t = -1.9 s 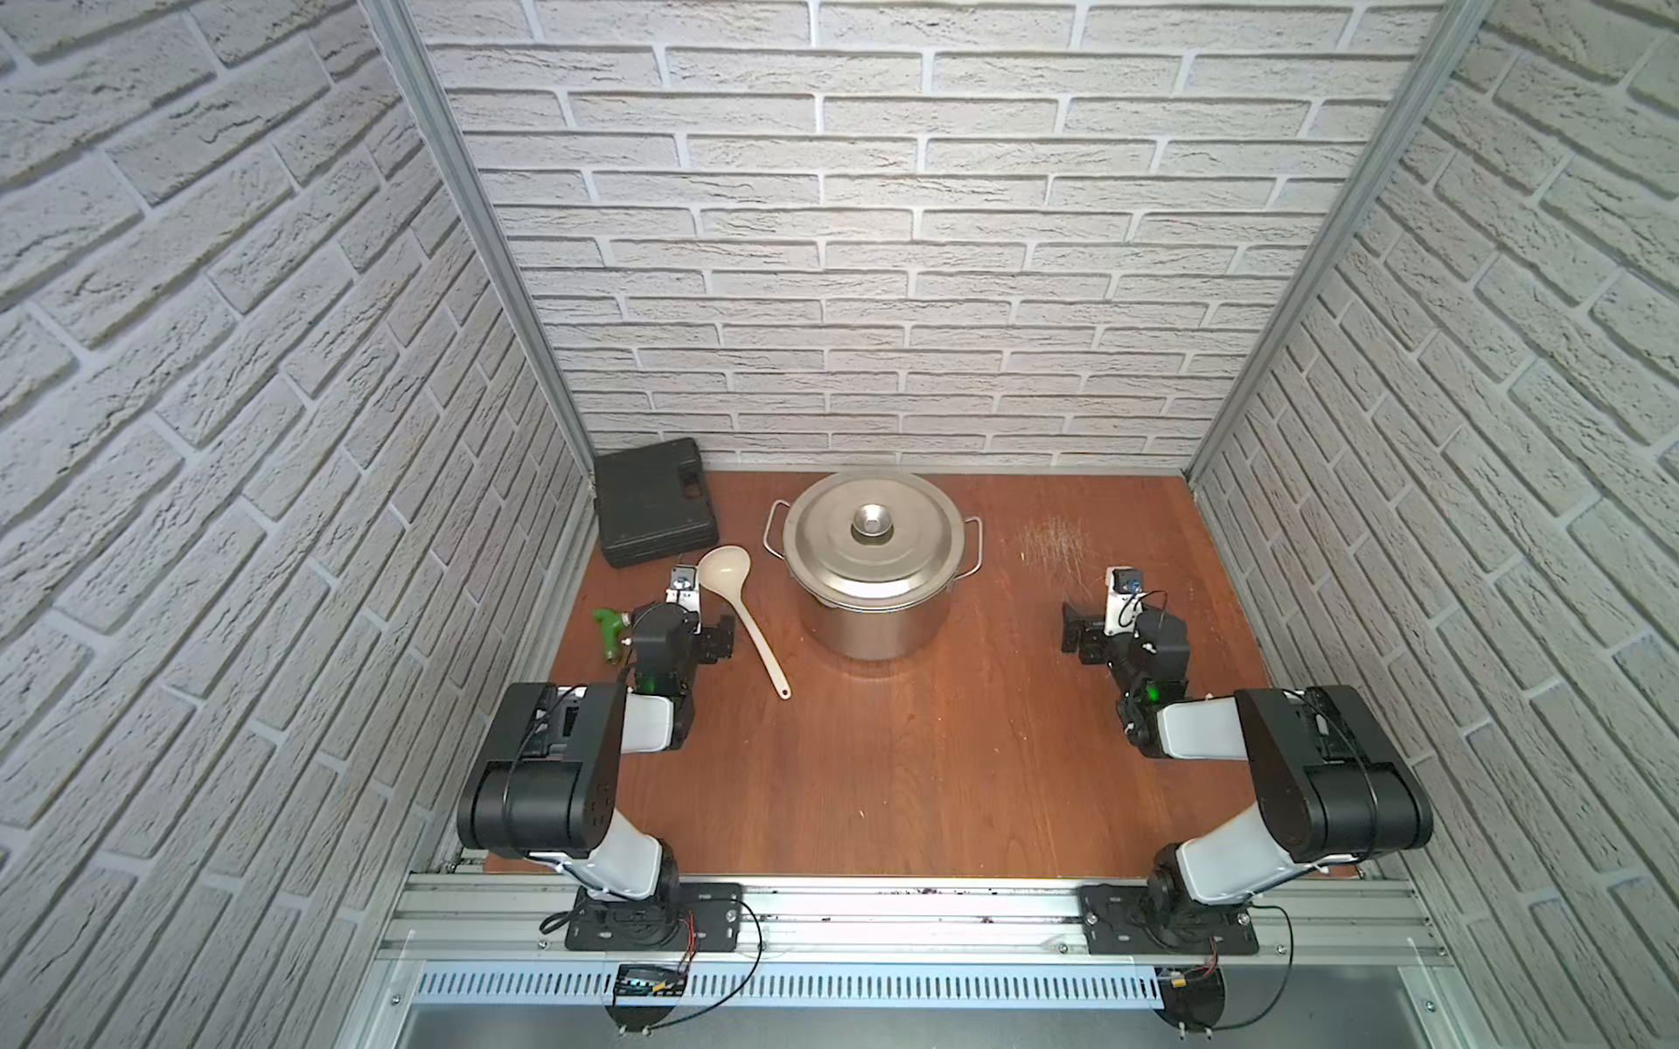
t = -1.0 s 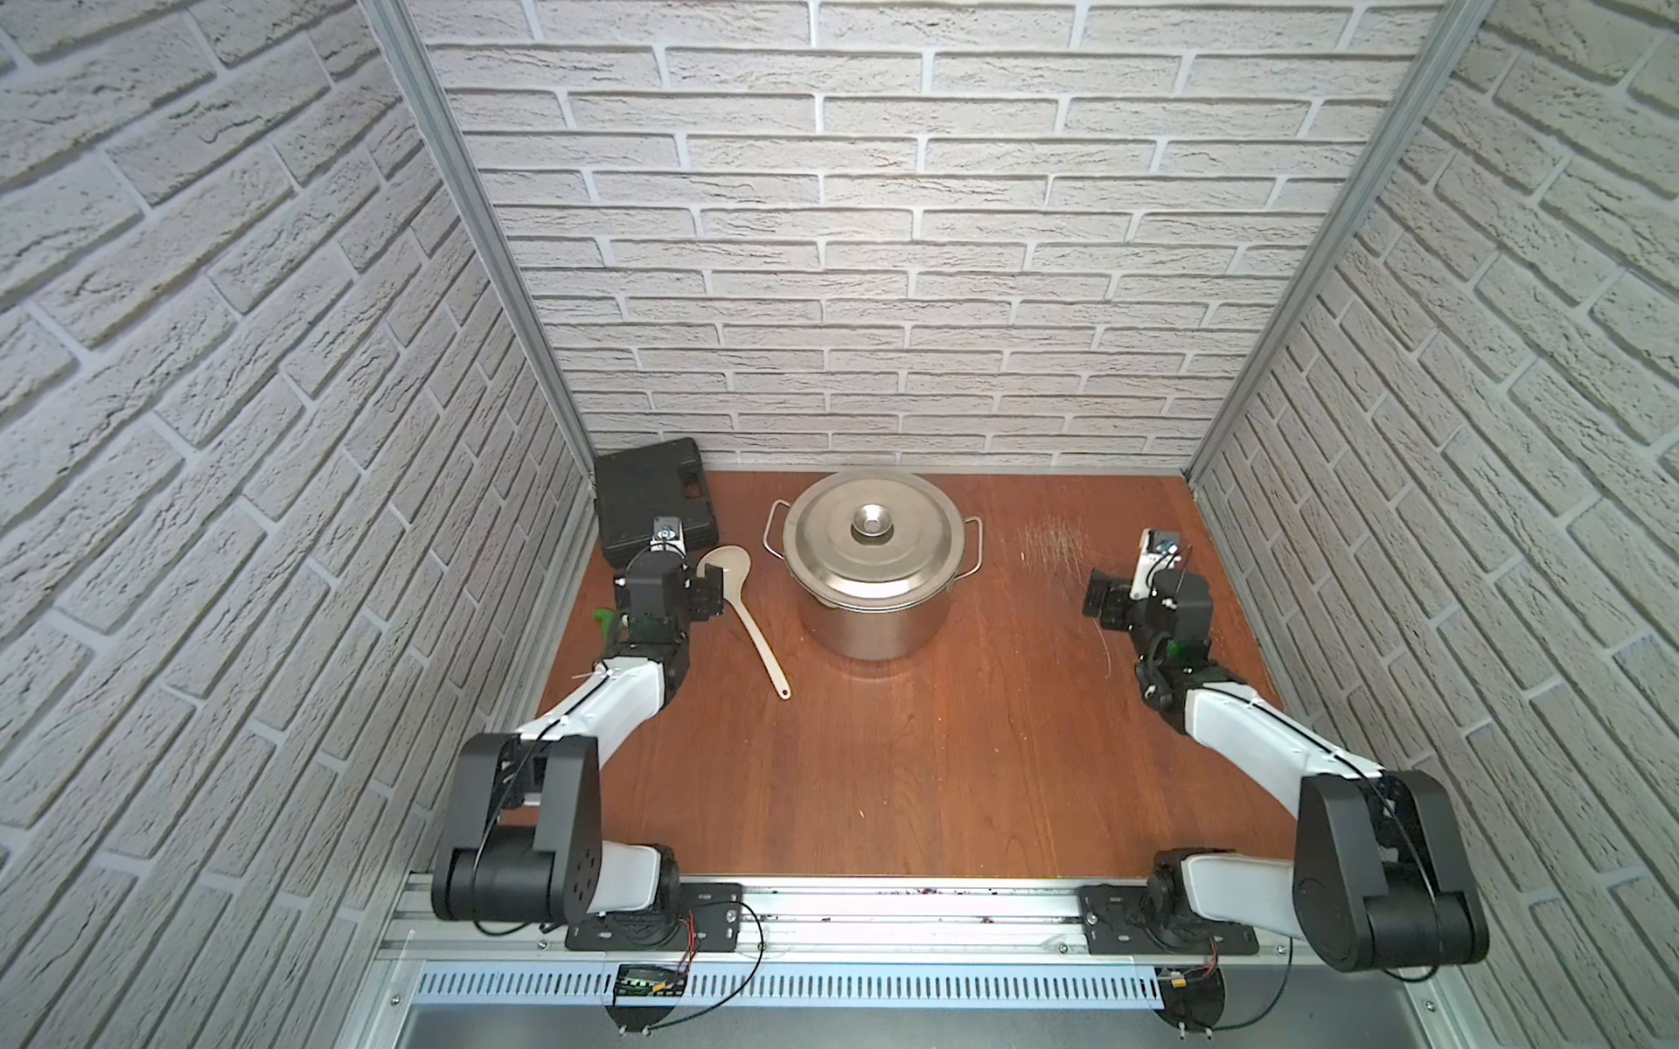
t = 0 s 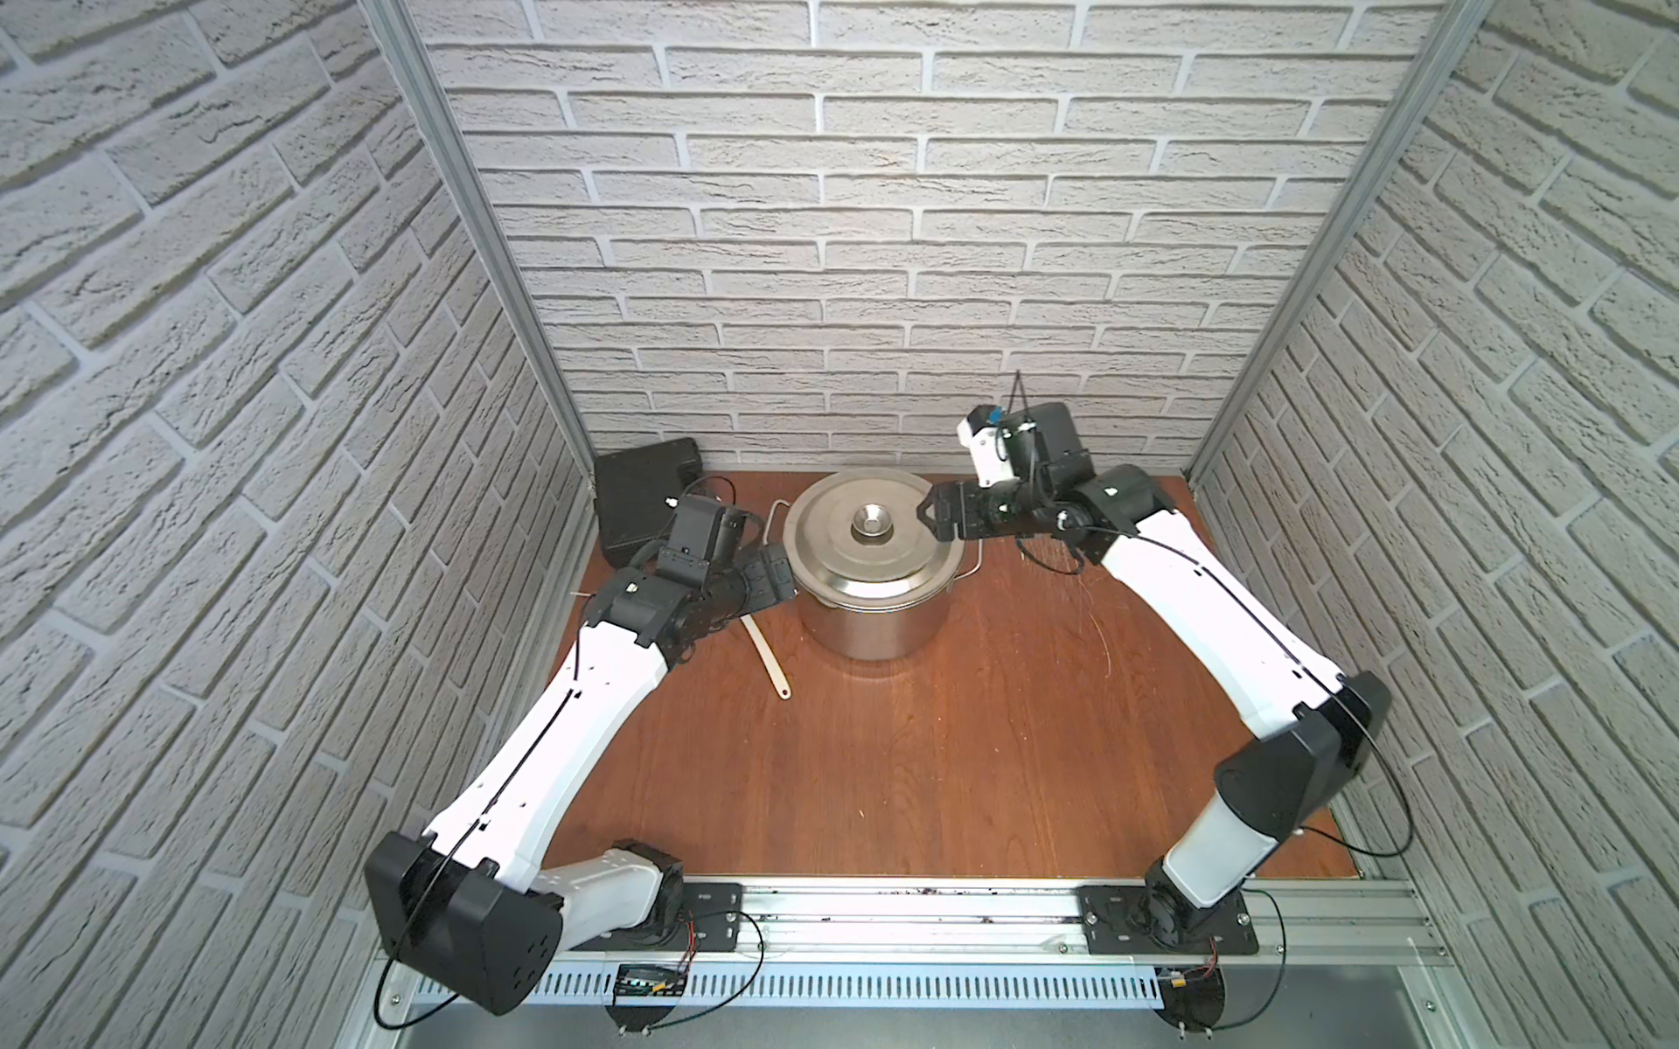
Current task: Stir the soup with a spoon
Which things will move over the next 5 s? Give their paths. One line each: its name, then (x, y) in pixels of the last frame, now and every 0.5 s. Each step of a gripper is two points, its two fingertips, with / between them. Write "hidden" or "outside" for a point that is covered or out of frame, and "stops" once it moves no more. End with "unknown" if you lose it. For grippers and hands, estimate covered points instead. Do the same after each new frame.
steel pot lid: (874, 538) (874, 538) (874, 538) (874, 538) (865, 529) (919, 464) (1088, 531) (1094, 575) (1085, 586) (1078, 596) (1078, 599)
robot's left gripper: (724, 593)/(790, 570) (674, 614)/(739, 579) (669, 618)/(733, 581) (670, 618)/(734, 582) (667, 619)/(730, 581) (668, 628)/(730, 589) (680, 654)/(739, 615) (695, 670)/(751, 631) (698, 684)/(751, 646) stops
robot's right gripper: (920, 513)/(973, 508) (854, 530)/(907, 511) (857, 539)/(905, 521) (859, 530)/(890, 518) (854, 527)/(886, 514) (898, 454)/(934, 445) (1100, 504)/(1139, 511) (1080, 560)/(1114, 567) (1070, 570)/(1103, 577) (1064, 584)/(1096, 592) (1054, 584)/(1106, 597)

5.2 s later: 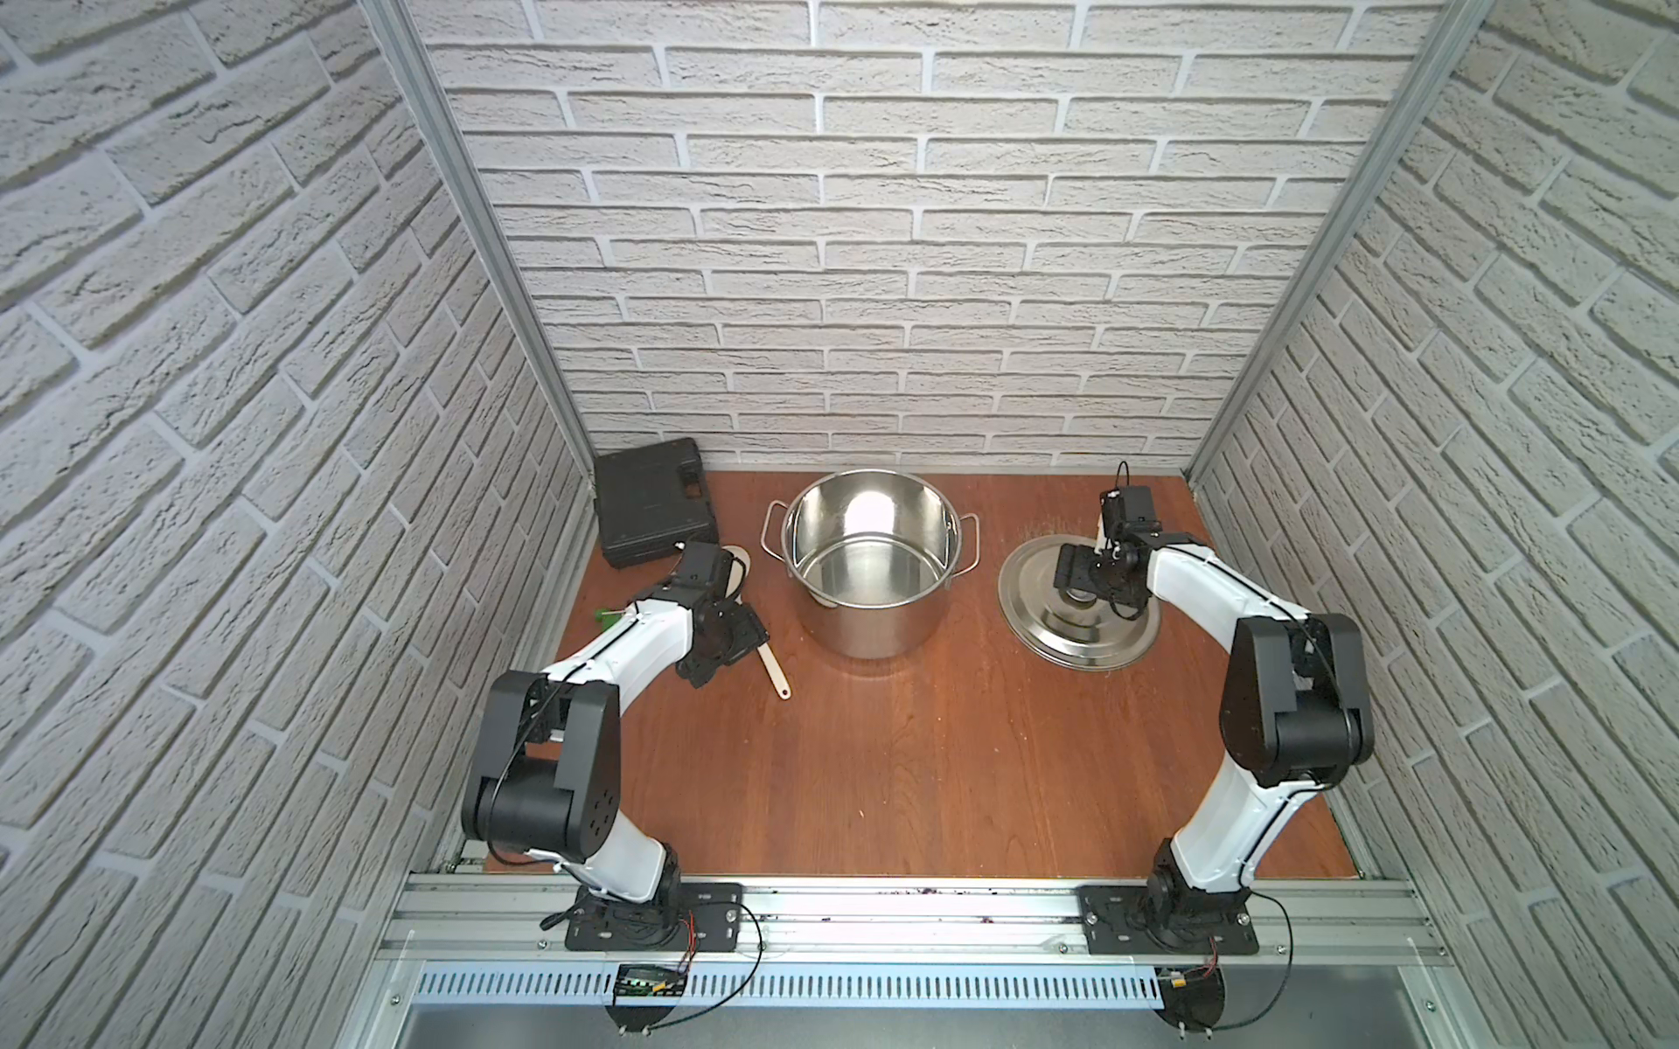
beige ladle spoon: (742, 616) (742, 616) (727, 624) (720, 637) (714, 604) (707, 540) (729, 521) (754, 529) (773, 542) (767, 545) (761, 549)
robot's left gripper: (716, 668)/(759, 639) (738, 658)/(768, 637) (743, 658)/(755, 648) (741, 668)/(750, 661) (726, 659)/(736, 653) (725, 576)/(736, 569) (759, 557)/(768, 547) (782, 558)/(782, 557) (784, 559)/(787, 555) (779, 567)/(782, 563) (776, 571)/(779, 567)
robot's right gripper: (1059, 576)/(1113, 590) (1072, 550)/(1128, 565) (1076, 542)/(1133, 556) (1055, 547)/(1112, 557) (988, 551)/(1038, 549) (866, 579)/(897, 562) (807, 628)/(836, 596) (800, 626)/(824, 601) (803, 616)/(823, 597) (802, 609)/(818, 592) (804, 602)/(812, 593)

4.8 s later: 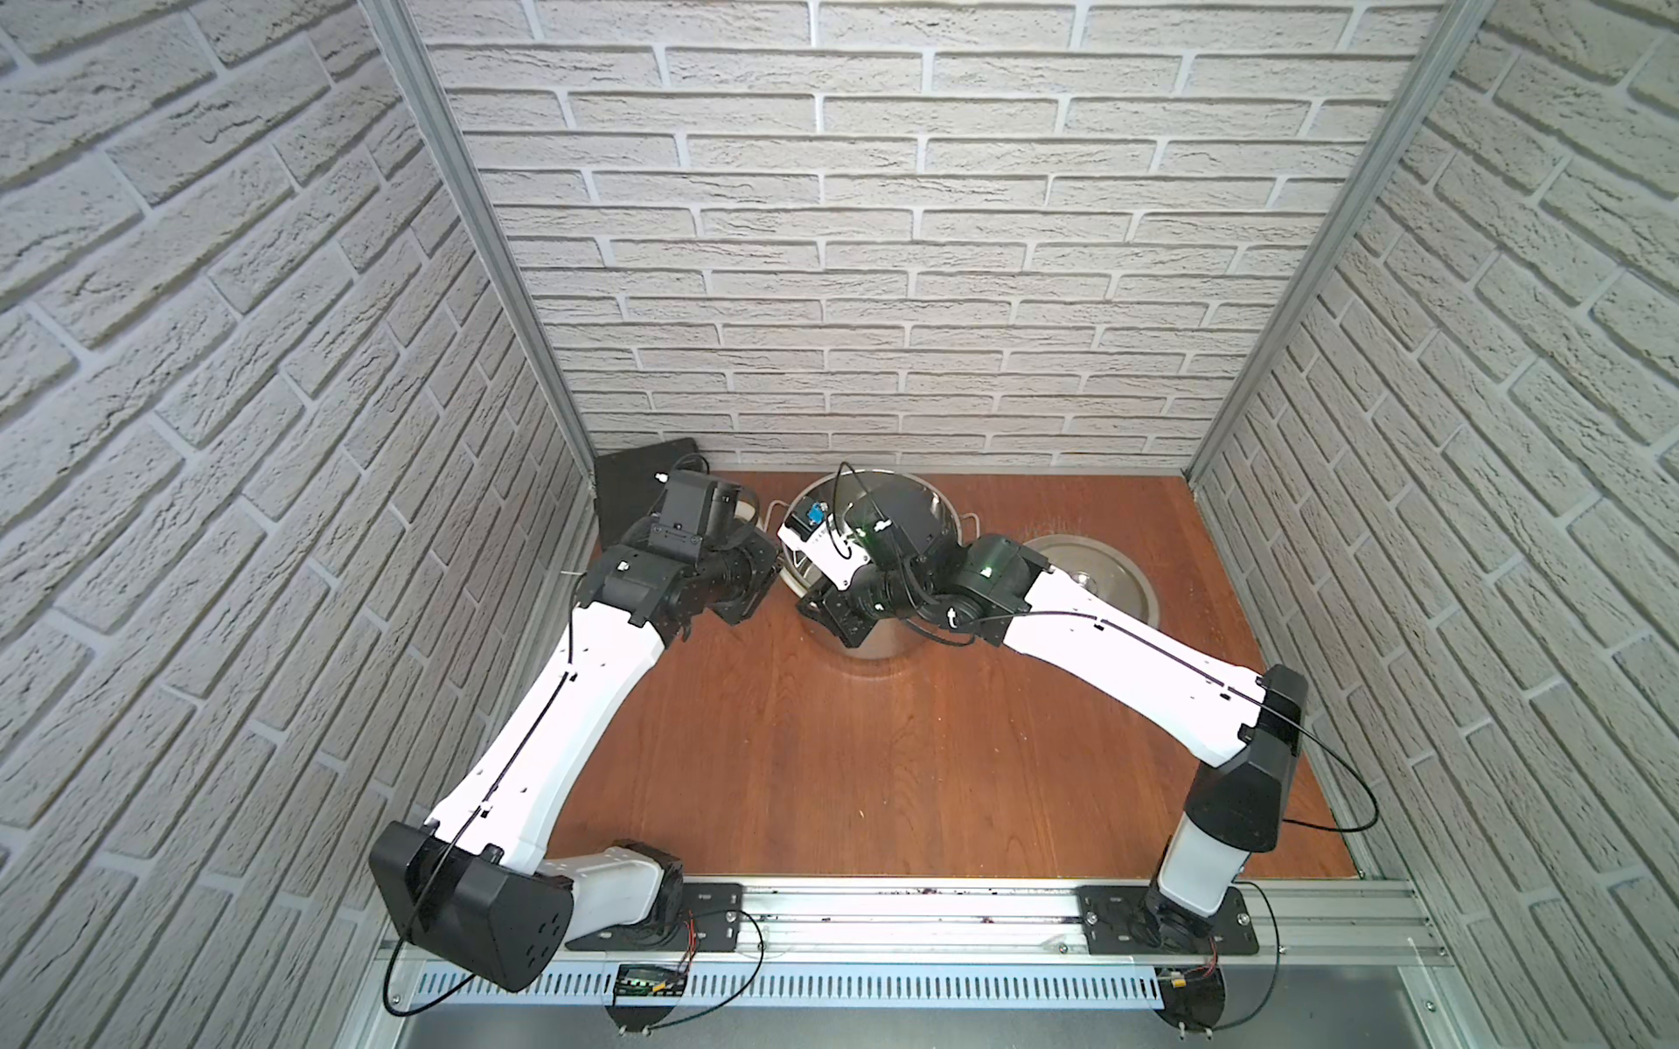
beige ladle spoon: (763, 545) (756, 556) (780, 551) (860, 450) (916, 510) (887, 536) (859, 566) (880, 569) (900, 552) (855, 582) (904, 582)
robot's left gripper: (779, 570)/(781, 566) (775, 572)/(777, 568) (755, 551)/(782, 505) (682, 506)/(728, 461) (732, 507)/(806, 487) (743, 527)/(814, 509) (734, 536)/(805, 516) (740, 544)/(809, 521) (740, 553)/(807, 528) (739, 555)/(807, 529) (725, 566)/(794, 540)
robot's right gripper: (801, 605)/(813, 592) (805, 603)/(812, 595) (820, 579)/(824, 575) (903, 482)/(907, 479) (974, 539)/(978, 536) (941, 556)/(945, 552) (894, 571)/(898, 567) (939, 587)/(943, 584) (927, 555)/(931, 551) (896, 587)/(899, 583) (938, 586)/(942, 582)

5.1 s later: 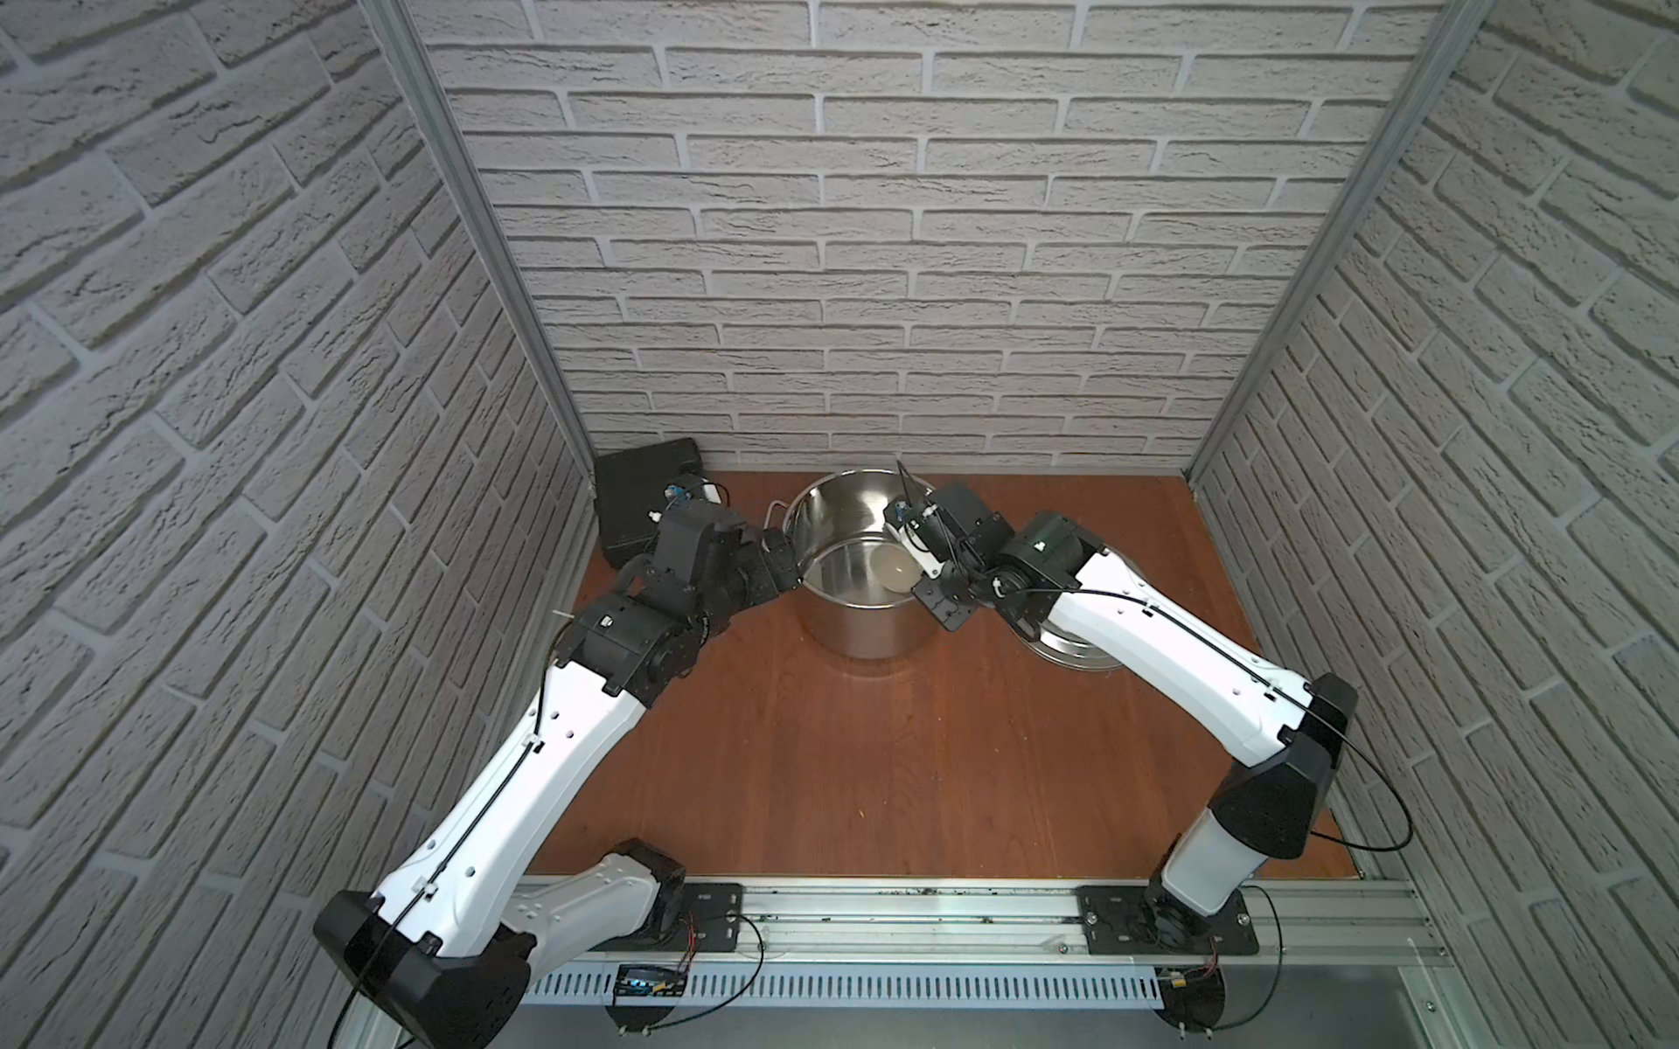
beige ladle spoon: (910, 582) (876, 545) (866, 593) (907, 558) (872, 564) (864, 577) (879, 554) (880, 563) (885, 579) (898, 563) (853, 566)
robot's left gripper: (722, 570)/(790, 544) (712, 584)/(780, 559) (722, 578)/(788, 552) (726, 575)/(791, 549) (727, 575)/(791, 548) (734, 575)/(798, 550) (773, 575)/(841, 581) (783, 572)/(852, 593) (774, 569)/(844, 589) stops
robot's right gripper: (940, 582)/(944, 578) (908, 551)/(912, 548) (902, 596)/(905, 593) (945, 569)/(949, 565) (905, 563)/(909, 559) (913, 587)/(916, 583) (938, 552)/(942, 549) (897, 560)/(901, 557) (925, 580)/(929, 576) (934, 547)/(938, 544) (893, 566)/(897, 562)

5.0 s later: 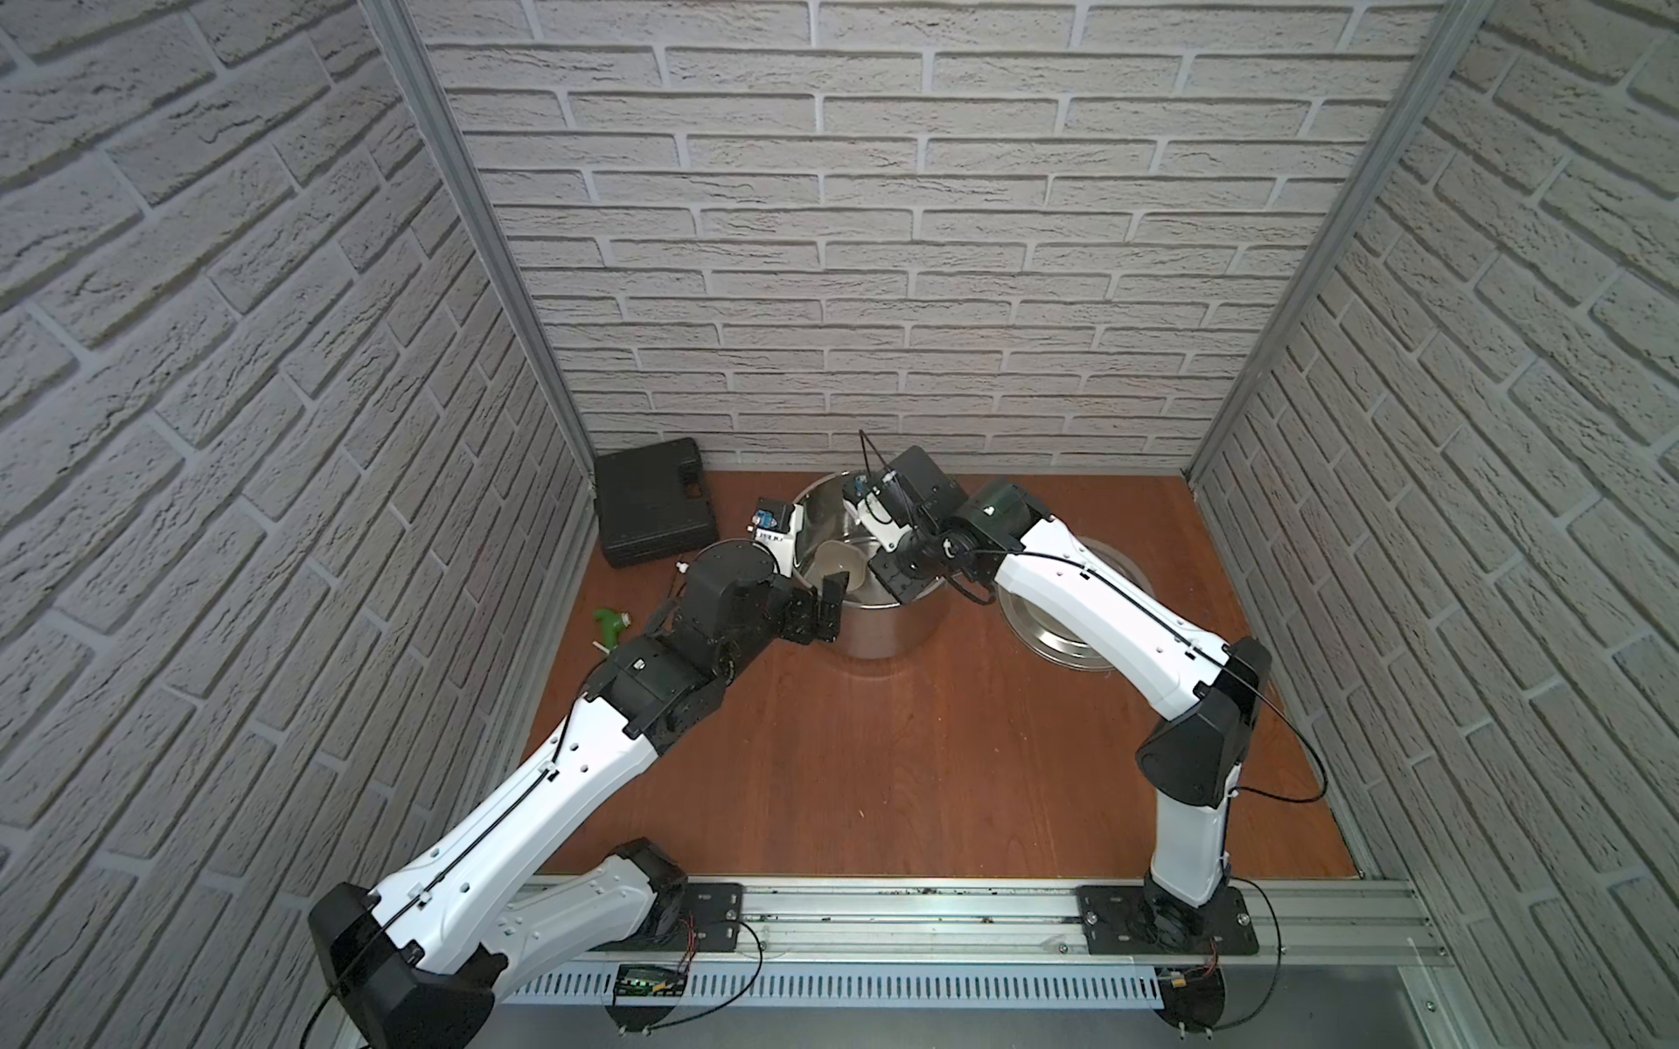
beige ladle spoon: (853, 566) (912, 566) (891, 547) (860, 585) (913, 566) (871, 553) (897, 565) (902, 548) (850, 569) (902, 577) (889, 543)
robot's right gripper: (893, 566)/(897, 562) (946, 570)/(951, 567) (924, 543)/(928, 540) (899, 584)/(903, 581) (945, 564)/(949, 562) (903, 551)/(907, 548) (926, 579)/(929, 576) (935, 544)/(939, 542) (889, 565)/(893, 562) (938, 573)/(942, 570) (923, 539)/(926, 536)

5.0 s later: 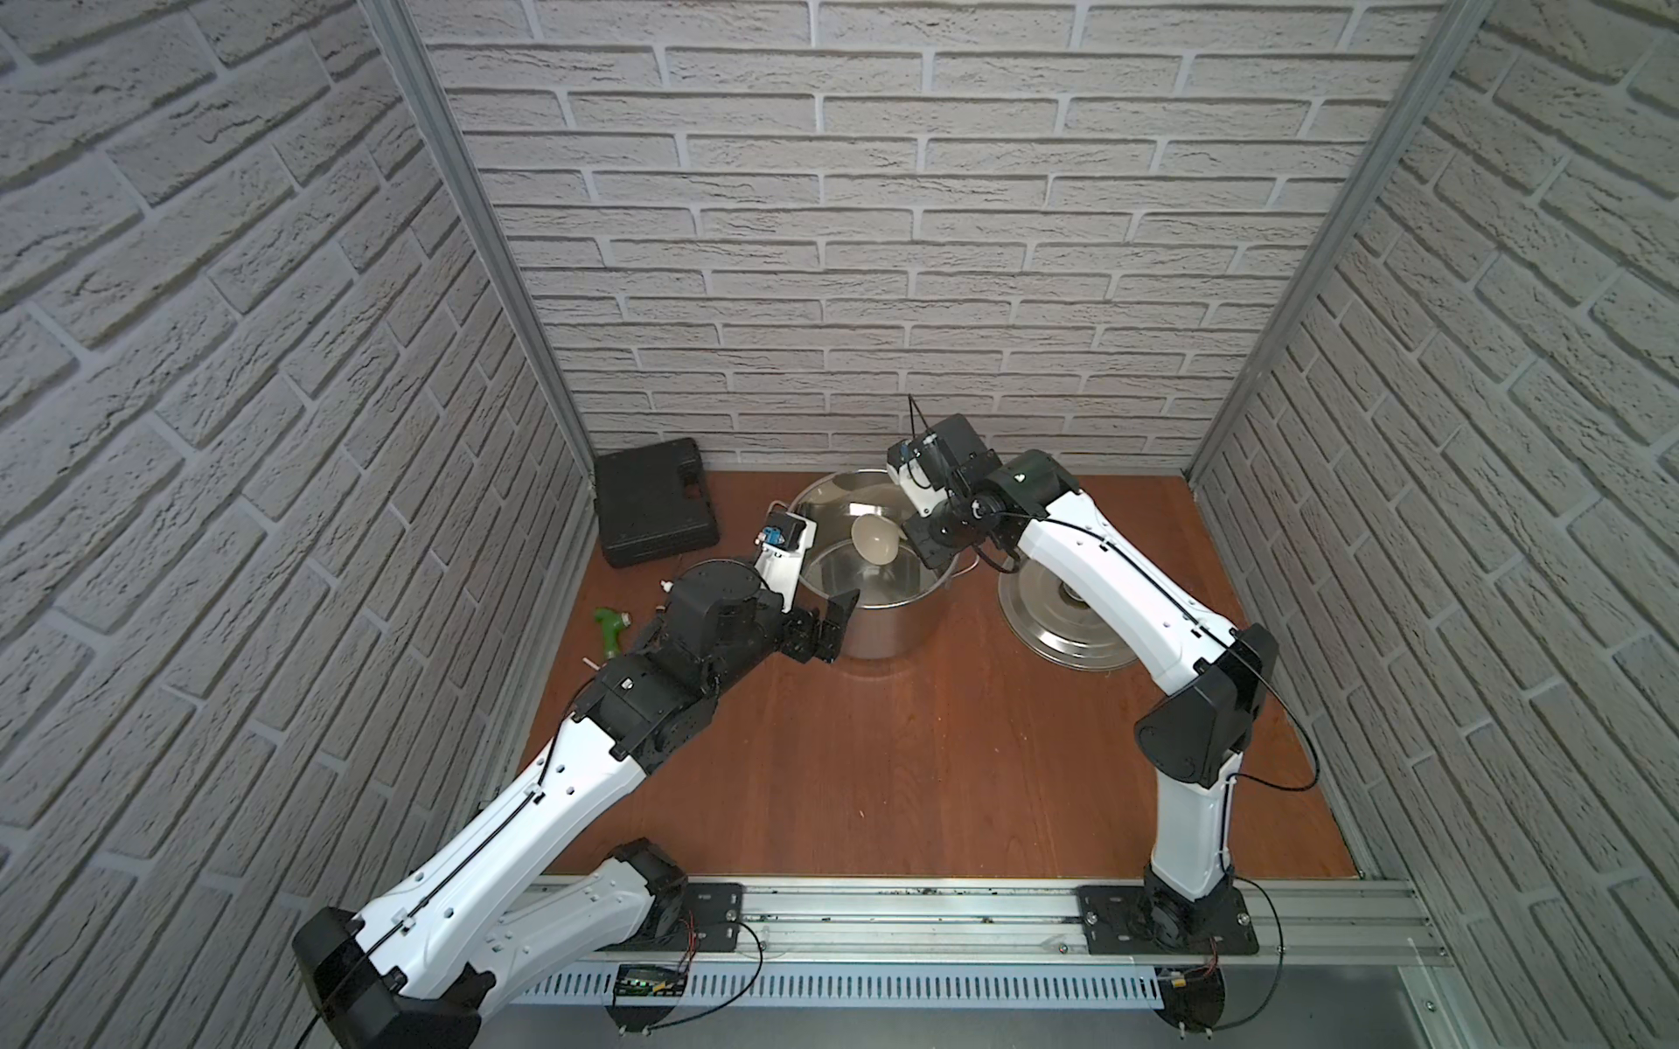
beige ladle spoon: (889, 543) (886, 577) (903, 563) (877, 555) (884, 587) (912, 562) (866, 551) (892, 582) (887, 545) (853, 582) (908, 577)
robot's right gripper: (923, 539)/(926, 536) (895, 581)/(899, 578) (951, 572)/(955, 569) (906, 544)/(910, 541) (920, 591)/(924, 588) (947, 551)/(952, 548) (902, 544)/(906, 542) (936, 581)/(940, 578) (929, 539)/(933, 537) (891, 577)/(895, 575) (951, 572)/(955, 569)

